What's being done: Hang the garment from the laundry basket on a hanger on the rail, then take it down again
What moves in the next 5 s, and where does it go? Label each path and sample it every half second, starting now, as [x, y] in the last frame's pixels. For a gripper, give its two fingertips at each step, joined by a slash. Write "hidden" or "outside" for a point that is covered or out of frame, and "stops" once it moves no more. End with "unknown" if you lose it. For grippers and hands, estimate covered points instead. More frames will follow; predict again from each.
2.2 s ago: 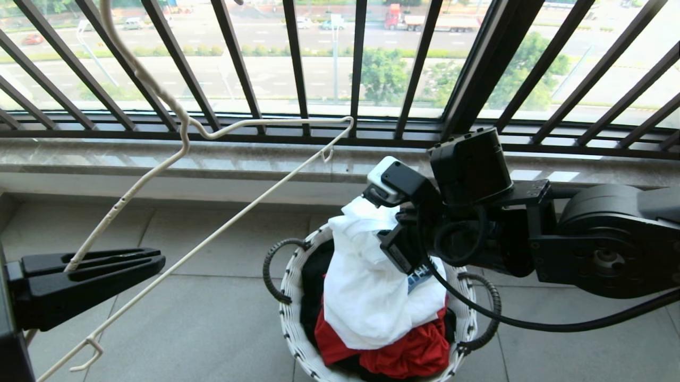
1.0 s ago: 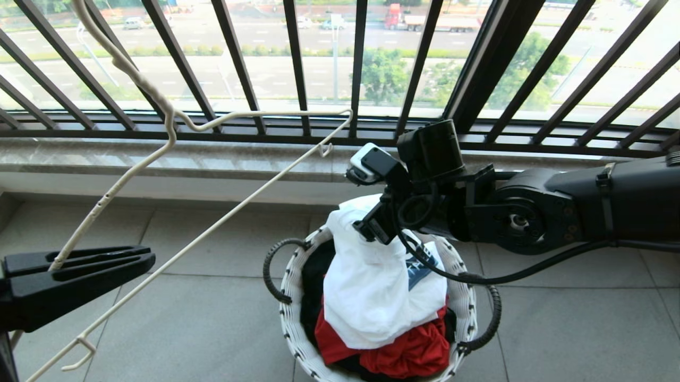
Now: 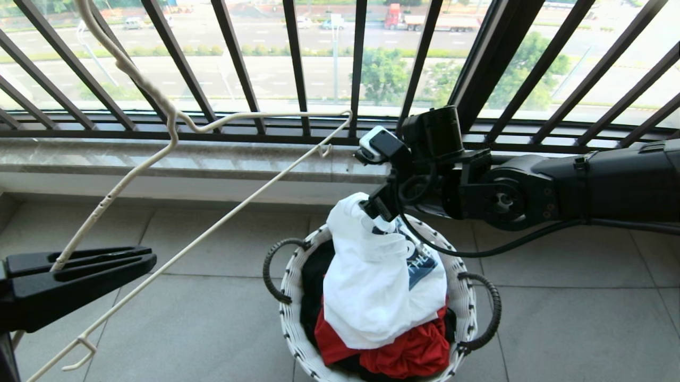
white printed T-shirt: [379, 276] [379, 276] [379, 276] [379, 274] [378, 270] [377, 263] [377, 261] [377, 260] [377, 264] [377, 268] [376, 272]
cream wire hanger: [175, 181] [175, 181] [175, 181] [171, 179] [173, 182] [181, 187] [176, 181] [160, 170] [152, 163] stops
robot's left gripper: [149, 253]/[152, 258] [149, 253]/[152, 258] [148, 253]/[151, 258] [143, 251]/[147, 256] [146, 253]/[150, 258] [157, 262]/[161, 267] [153, 249]/[156, 254] [136, 245]/[139, 250] [127, 241]/[130, 246] stops
robot's right gripper: [359, 202]/[398, 168] [361, 204]/[400, 171] [362, 201]/[399, 169] [366, 195]/[377, 184] [374, 176]/[375, 175] [382, 154]/[383, 154] [388, 148]/[389, 148] [390, 148]/[391, 148] [388, 149]/[389, 149] [380, 153]/[381, 153] [379, 164]/[380, 163]

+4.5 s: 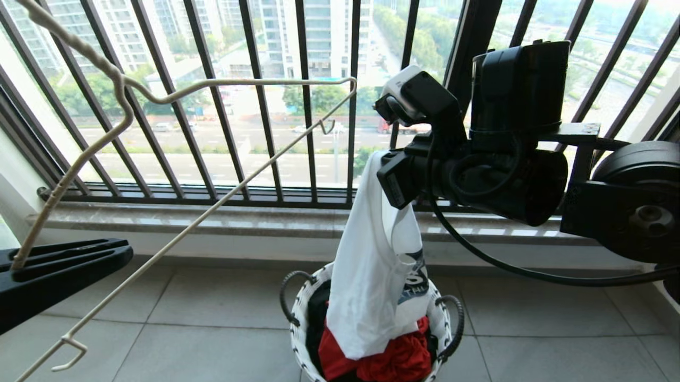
cream wire hanger: [153, 164] [151, 164] [149, 169] [147, 174] [174, 194] [203, 216] [245, 220] [267, 222] [266, 225] [254, 215] [250, 203]
robot's left gripper: [126, 243]/[130, 248] [125, 243]/[128, 248] [125, 248]/[128, 254] [122, 254]/[125, 260] [170, 259]/[173, 265] [165, 284]/[169, 289] [205, 282]/[209, 287] [234, 279]/[238, 283] [236, 271]/[240, 275] [223, 257]/[227, 260] [227, 251]/[231, 254]
robot's right gripper: [380, 155]/[380, 154] [379, 164]/[380, 163] [379, 166]/[380, 165] [381, 160]/[382, 160] [393, 146]/[394, 145] [408, 132]/[409, 132] [407, 121]/[408, 121] [394, 121]/[395, 120] stops

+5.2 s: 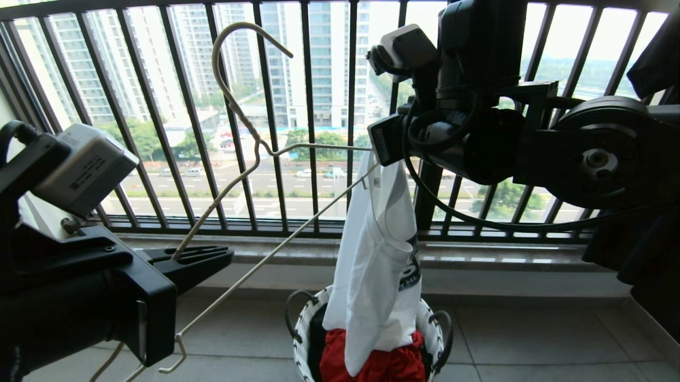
cream wire hanger: [252, 198] [258, 206] [248, 193] [241, 210] [233, 202] [239, 202] [248, 205] [257, 208] [261, 209] [263, 210] [255, 204]
robot's left gripper: [228, 249]/[233, 251] [232, 253]/[237, 255] [223, 244]/[228, 247] [208, 262]/[213, 265] [205, 254]/[209, 257] [217, 257]/[222, 259] [232, 254]/[236, 256] [247, 253]/[251, 254] [257, 245]/[261, 245] [255, 243]/[259, 243] [242, 242]/[247, 243]
robot's right gripper: [390, 121]/[391, 121] [383, 125]/[384, 124] [381, 133]/[382, 133] [383, 132]/[384, 131] [381, 131]/[383, 131] [379, 131]/[380, 130] [380, 128]/[381, 128] [379, 127]/[380, 127] [371, 130]/[372, 130] [366, 133]/[367, 133] [378, 132]/[379, 132]

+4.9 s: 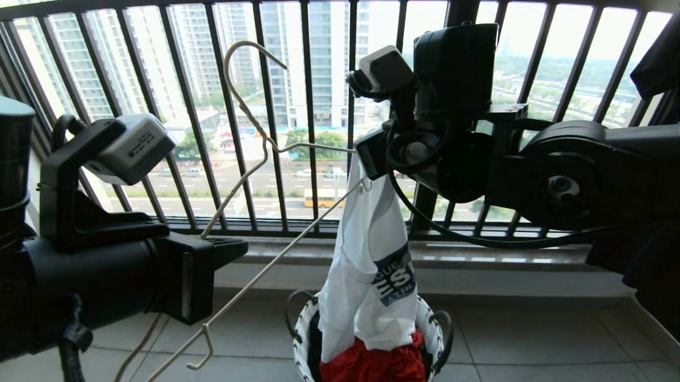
white printed T-shirt: [369, 265] [370, 266] [366, 267] [363, 267] [354, 267] [343, 265] [333, 264] [331, 263] [330, 259] stops
cream wire hanger: [256, 204] [250, 204] [251, 209] [253, 215] [258, 214] [264, 212] [270, 209] [278, 201] [283, 186] stops
robot's left gripper: [243, 241]/[248, 243] [234, 240]/[239, 241] [235, 249]/[240, 251] [232, 250]/[236, 252] [236, 247]/[241, 248] [243, 250]/[248, 251] [259, 235]/[263, 236] [273, 219]/[277, 219] [271, 201]/[276, 202] stops
robot's right gripper: [378, 132]/[379, 132] [375, 137]/[376, 137] [365, 145]/[366, 145] [356, 147]/[357, 146] [331, 152]/[332, 151] [313, 143]/[314, 142] [298, 129]/[299, 128] [276, 118]/[278, 118] [274, 120]/[276, 119] [273, 112]/[274, 111] [257, 121]/[258, 120]

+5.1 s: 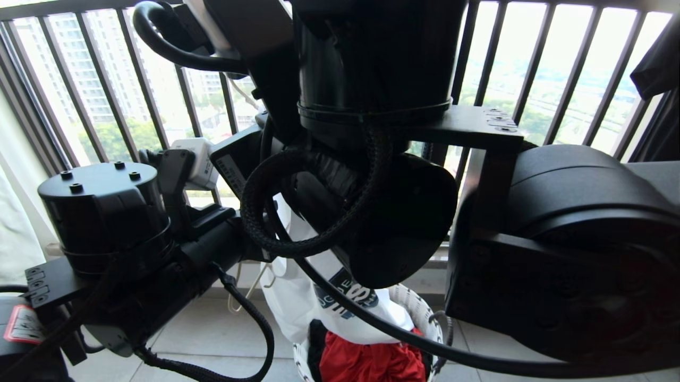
white printed T-shirt: [325, 256] [321, 252] [321, 247] [323, 238] [327, 251] [333, 272] [335, 275] [331, 276] [335, 285] stops
cream wire hanger: [280, 183] [275, 166] [276, 164] [273, 171] [274, 199] [275, 230] [267, 233] [261, 236] [262, 249] [266, 254] [261, 244]
robot's left gripper: [272, 202]/[276, 202] [267, 180]/[271, 180] [261, 178]/[265, 178] [272, 195]/[275, 195] [271, 223]/[273, 224] [269, 280]/[271, 282] [258, 291]/[259, 294] [252, 301]/[252, 305] [245, 319]/[245, 324] [248, 332]/[248, 337] [245, 330]/[245, 336]
robot's right gripper: [256, 123]/[257, 122] [233, 138]/[276, 116] [235, 140]/[308, 103] [334, 115]/[352, 104] [417, 104]/[418, 103] [416, 131]/[422, 124] [374, 164]/[408, 113] [339, 200]/[374, 123] [344, 250]/[367, 154] [331, 257]/[351, 153] [319, 261]/[336, 161]

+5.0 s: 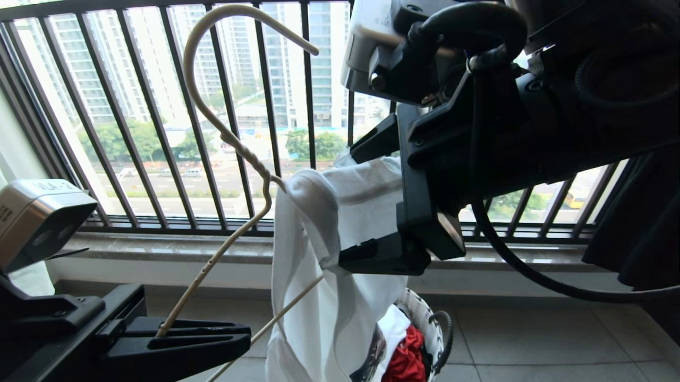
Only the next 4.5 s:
white printed T-shirt: [338, 283] [337, 282] [352, 282] [369, 282] [374, 282] [388, 272] [393, 256] [393, 237] [387, 226] [376, 221]
cream wire hanger: [261, 244] [258, 241] [265, 243] [272, 245] [275, 246] [282, 205] [296, 168] [314, 135] [317, 115] [308, 108]
robot's left gripper: [245, 330]/[245, 336] [242, 331]/[241, 337] [240, 329]/[239, 335] [241, 326]/[240, 333] [237, 293]/[228, 343] [186, 206]/[167, 248] [81, 98]/[29, 65] [62, 117]/[55, 110] [149, 185]/[149, 184] [248, 230]/[262, 226]
robot's right gripper: [319, 261]/[336, 161] [304, 255]/[320, 169] [309, 219]/[313, 201] [310, 215]/[312, 204] [312, 213]/[314, 201] [331, 195]/[332, 188] [341, 176]/[342, 170] [356, 143]/[358, 138] [363, 114]/[366, 110] [352, 109]/[356, 106]

